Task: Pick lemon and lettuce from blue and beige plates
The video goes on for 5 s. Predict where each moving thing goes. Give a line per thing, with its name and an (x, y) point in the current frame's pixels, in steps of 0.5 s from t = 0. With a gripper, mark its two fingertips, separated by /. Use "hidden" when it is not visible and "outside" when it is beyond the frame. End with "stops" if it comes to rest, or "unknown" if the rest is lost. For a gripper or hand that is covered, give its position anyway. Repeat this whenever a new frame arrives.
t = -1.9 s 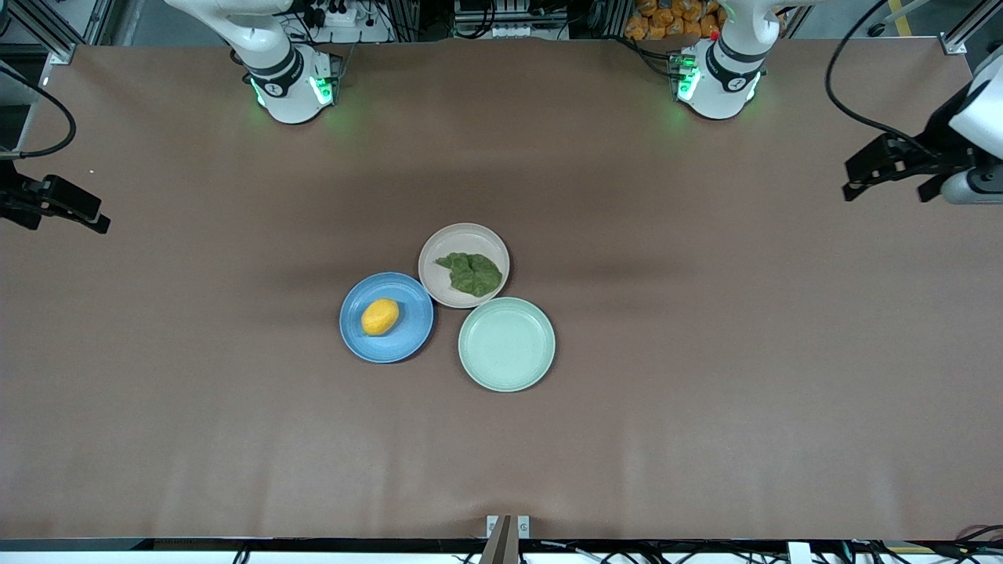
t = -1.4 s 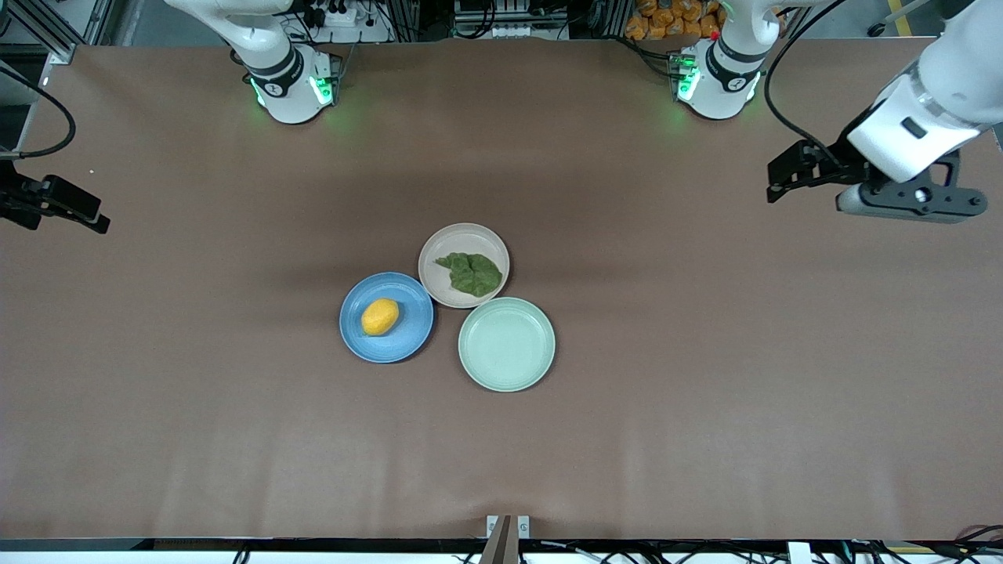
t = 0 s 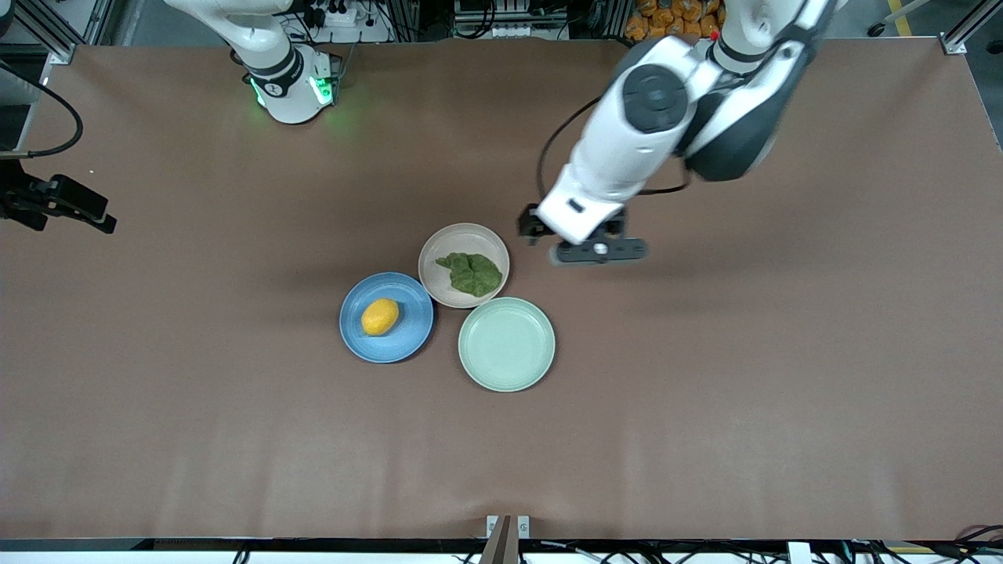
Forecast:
robot's left gripper: (529, 241)/(580, 239) (464, 249)/(512, 248) (451, 255)/(495, 263) (441, 259)/(481, 276) (441, 254)/(476, 275) (442, 257)/(474, 278) (442, 256)/(473, 277) (444, 261)/(470, 279) (451, 269)/(464, 278) (461, 280)/(463, 281) (475, 282)/(476, 283)
robot's right gripper: (48, 225)/(112, 227) (64, 225)/(128, 225) stops

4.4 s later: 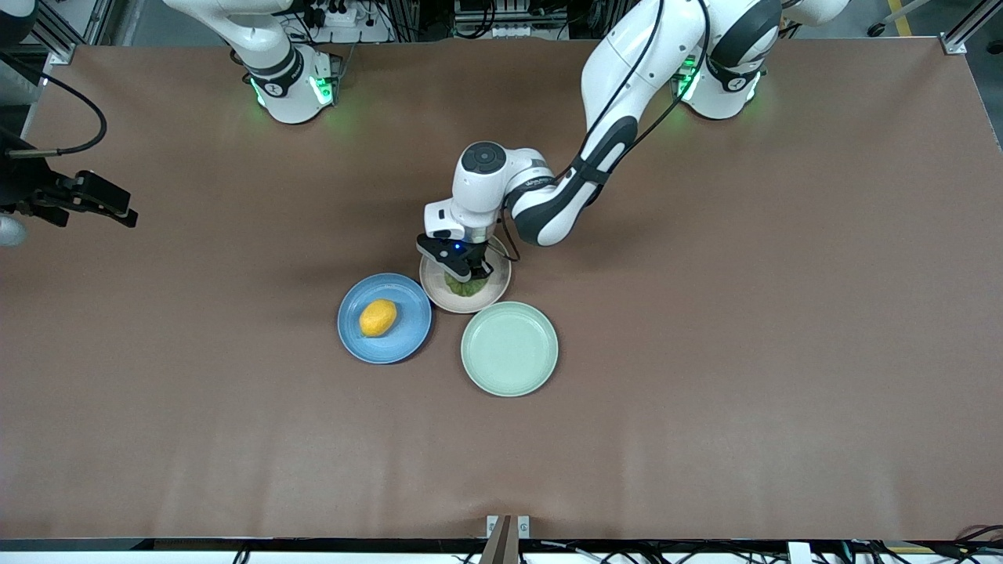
green lettuce leaf: (465, 276) (475, 283) (514, 281) hidden (732, 291) (748, 308) (751, 330) (748, 338) stops
robot's left gripper: (459, 278)/(460, 279) (474, 285)/(475, 286) (503, 276)/(505, 276) (613, 290)/(616, 290) (707, 299)/(709, 298) (741, 319)/(744, 319) (735, 331)/(765, 331) (741, 336)/(790, 338) (776, 303)/(835, 305) (809, 253)/(875, 254) (834, 220)/(902, 219)
robot's right gripper: (69, 221)/(133, 221) (69, 221)/(133, 221) (69, 221)/(133, 222) (69, 222)/(133, 222) (72, 222)/(136, 222) (128, 241)/(190, 235) (253, 287)/(307, 282) (326, 294)/(369, 308) (344, 303)/(380, 326) (351, 305)/(386, 327) (356, 307)/(389, 329)

